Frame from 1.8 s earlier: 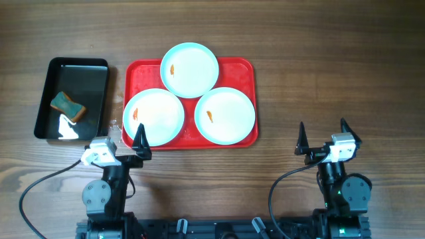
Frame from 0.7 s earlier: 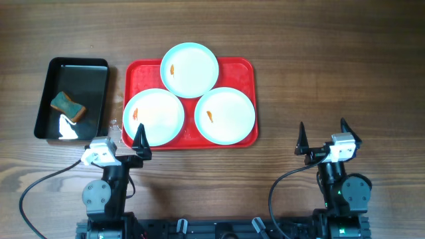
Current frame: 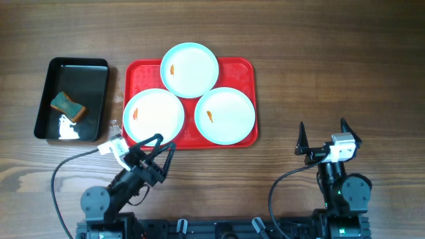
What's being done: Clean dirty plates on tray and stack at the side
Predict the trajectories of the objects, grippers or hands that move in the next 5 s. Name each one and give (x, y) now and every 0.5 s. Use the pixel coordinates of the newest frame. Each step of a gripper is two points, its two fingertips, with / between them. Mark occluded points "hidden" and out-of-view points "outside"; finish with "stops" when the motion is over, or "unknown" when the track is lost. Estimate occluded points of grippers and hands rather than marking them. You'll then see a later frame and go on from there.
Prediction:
green and orange sponge: (68, 107) hidden (70, 108) (70, 108) (71, 107) (71, 106) (71, 106) (71, 107) (70, 109) (58, 94) (64, 76)
robot's left gripper: (160, 136)/(174, 143) (92, 103)/(119, 78) (49, 97)/(73, 75) (68, 107)/(69, 105) (65, 103)/(65, 103) (73, 114)/(77, 110) (61, 116)/(80, 97) (65, 110)/(71, 103) (63, 117)/(77, 103) (67, 109)/(67, 109) (58, 75)/(58, 75)

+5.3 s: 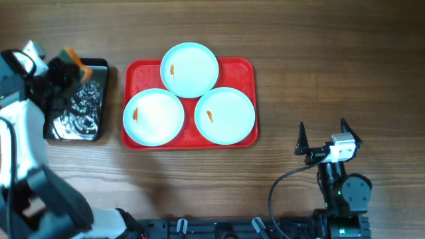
green and orange sponge: (76, 64) (77, 92) (80, 88) (80, 97) (60, 79) (37, 57) (51, 70) (54, 74) (56, 75) (57, 75) (61, 75)
robot's left gripper: (77, 67)/(77, 67) (78, 97)/(78, 97) (79, 90)/(79, 90) (70, 85)/(70, 85) (49, 65)/(49, 65) (39, 63)/(39, 63) (53, 79)/(53, 79) (54, 80)/(54, 80) (56, 81)/(56, 81) (55, 80)/(55, 80) (59, 77)/(59, 77)
robot's right gripper: (302, 122)/(340, 119) (302, 122)/(340, 119) (302, 122)/(340, 119) (302, 122)/(340, 119) (302, 122)/(340, 119) (302, 122)/(340, 119) (294, 129)/(306, 119) (257, 102)/(275, 86) (163, 111)/(182, 100) (175, 110)/(188, 105) (181, 112)/(181, 112)

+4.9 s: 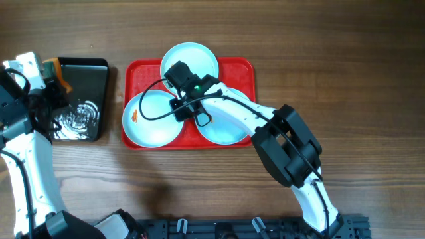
green and orange sponge: (57, 75) (75, 74) (149, 108) (148, 113) (135, 104) (155, 110) (122, 114) (134, 103) hidden (139, 100) (138, 98)
light blue plate: (153, 118) (153, 118) (156, 118) (157, 118) (157, 118) (160, 118) (158, 118) (184, 83) (175, 68) (234, 57) (300, 52)
robot's left gripper: (56, 80)/(56, 80) (77, 78)/(77, 78) (146, 108)/(146, 108) (140, 121)/(140, 121) (136, 106)/(136, 106) (154, 113)/(154, 113) (117, 113)/(117, 113) (133, 103)/(133, 103) (137, 102)/(137, 102) stops
robot's right gripper: (180, 112)/(181, 112) (181, 114)/(183, 113) (184, 115)/(186, 114) (185, 115)/(186, 114) (186, 114)/(187, 114) (188, 113)/(189, 113) (187, 113)/(187, 113) (206, 67)/(206, 67) (193, 53)/(193, 53) (236, 62)/(236, 62) (331, 67)/(331, 67)

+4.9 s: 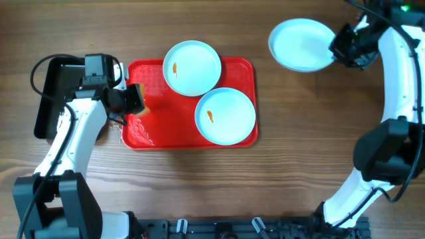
green and orange sponge: (139, 100) (137, 88) (62, 106) (63, 109) (64, 111) (67, 111) (73, 110) (68, 100) (63, 90) (68, 82) (119, 85)
light blue plate: (302, 45) (292, 78) (285, 78) stops
light blue plate: (192, 68) (192, 68) (192, 68) (192, 68) (182, 70) (147, 114) (159, 103) stops
robot's left gripper: (138, 102)/(138, 102) (136, 89)/(136, 89) (57, 107)/(58, 106) (46, 119)/(60, 108) (50, 116)/(64, 105) (59, 111)/(59, 111) (68, 98)/(75, 92) (60, 117)/(74, 105) (66, 109)/(69, 107) (63, 83)/(63, 83) (130, 83)/(130, 83)
robot's right gripper: (332, 57)/(333, 57) (292, 78)/(315, 96) (211, 92)/(238, 93) (206, 67)/(234, 65) (205, 77)/(209, 76) (177, 110)/(177, 110) (189, 104)/(189, 104) stops

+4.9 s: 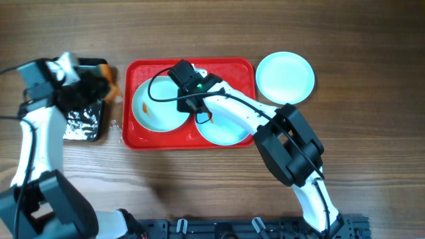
green and orange sponge: (107, 82) (165, 100) (153, 103) (151, 104) (152, 104) (163, 105) (158, 102) (153, 99) stops
light blue plate: (161, 104) (165, 103) (165, 103) (165, 103) (165, 103) (165, 103) (183, 68) (201, 34) (244, 26) (289, 58) (284, 78)
robot's left gripper: (106, 82)/(106, 82) (166, 101)/(166, 101) (144, 107)/(144, 107) (146, 100)/(159, 98) (151, 101)/(151, 101) (160, 102)/(160, 102) (123, 88)/(123, 88) (141, 92)/(141, 91) (144, 92)/(144, 92) stops
robot's right gripper: (191, 105)/(191, 105) (194, 104)/(194, 104) (194, 104)/(194, 104) (194, 104)/(194, 104) (194, 104)/(194, 104) (194, 104)/(194, 104) (195, 101)/(196, 101) (244, 26)/(244, 26) (249, 27)/(249, 27) (332, 63)/(332, 63) (248, 92)/(264, 94)

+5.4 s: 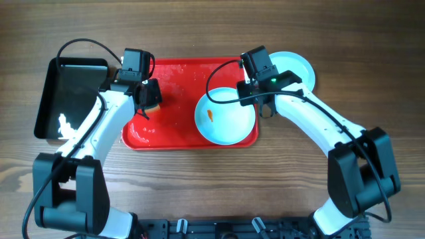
green and orange sponge: (152, 99) (152, 99) (171, 105) (190, 110) hidden (150, 96) (154, 104) (158, 111) hidden hidden (66, 112)
light blue plate: (225, 116) (225, 116) (209, 115) (192, 114) (176, 113) (166, 111) (167, 111) (172, 110) (191, 101) (205, 84) (218, 66)
robot's left gripper: (147, 95)/(147, 95) (148, 95)/(148, 95) (160, 96)/(160, 96) (189, 108)/(189, 108) (154, 109)/(154, 109) (154, 90)/(154, 90) (161, 107)/(162, 107) (148, 107)/(148, 107) (99, 78)/(99, 77) (57, 102)/(58, 102) (53, 105)/(53, 105)
robot's right gripper: (242, 92)/(255, 88) (243, 105)/(252, 102) (233, 112)/(233, 112) (217, 114)/(218, 114) (213, 115)/(214, 115) (199, 107)/(206, 108) (185, 107)/(197, 107) (198, 109)/(198, 109) (225, 84)/(225, 84) (219, 27)/(220, 27) (243, 55)/(243, 55)

